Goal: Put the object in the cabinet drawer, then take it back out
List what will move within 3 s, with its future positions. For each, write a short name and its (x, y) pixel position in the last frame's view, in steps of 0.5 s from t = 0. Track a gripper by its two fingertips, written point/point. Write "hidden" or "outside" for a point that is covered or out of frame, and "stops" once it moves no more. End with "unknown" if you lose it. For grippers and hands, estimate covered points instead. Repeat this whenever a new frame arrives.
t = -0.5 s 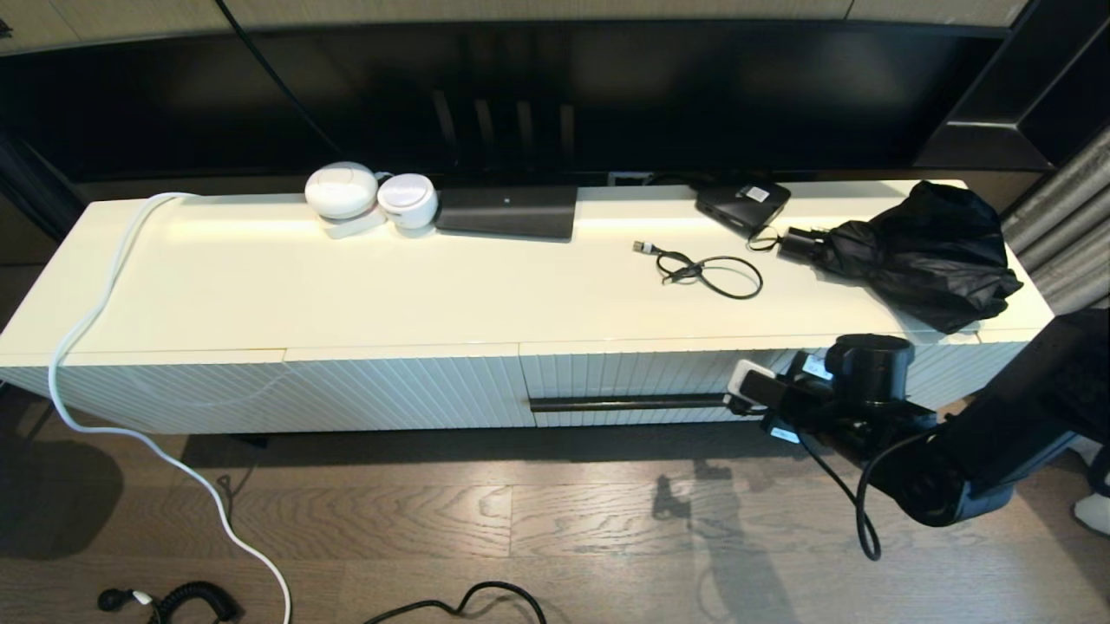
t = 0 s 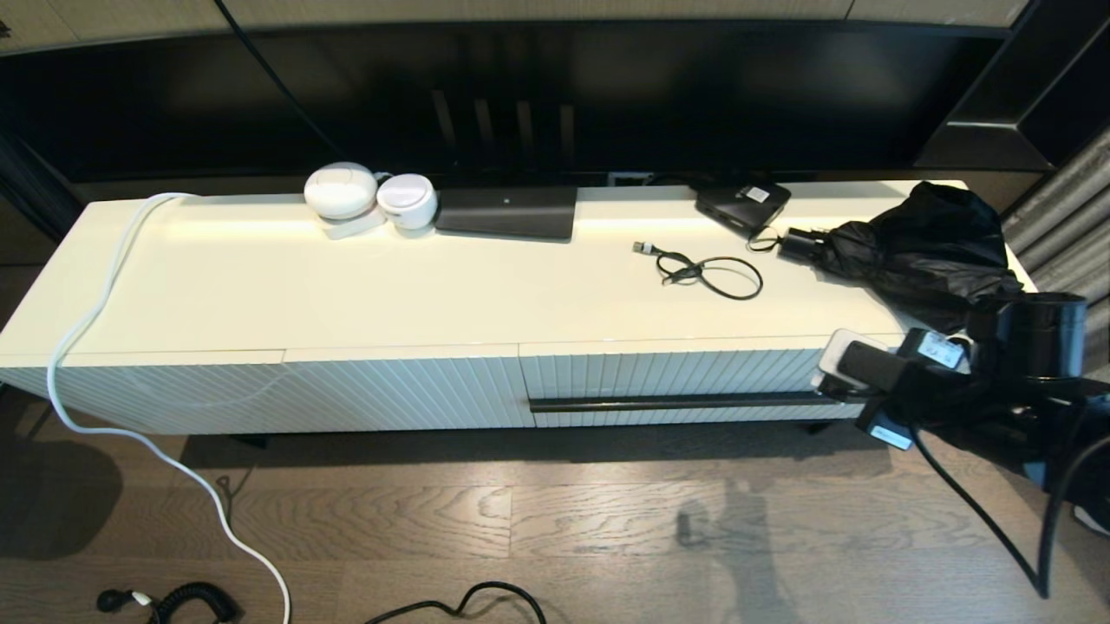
robot's right gripper: (849, 368)/(850, 366) (1058, 429)/(1060, 427) outside outside outside outside outside

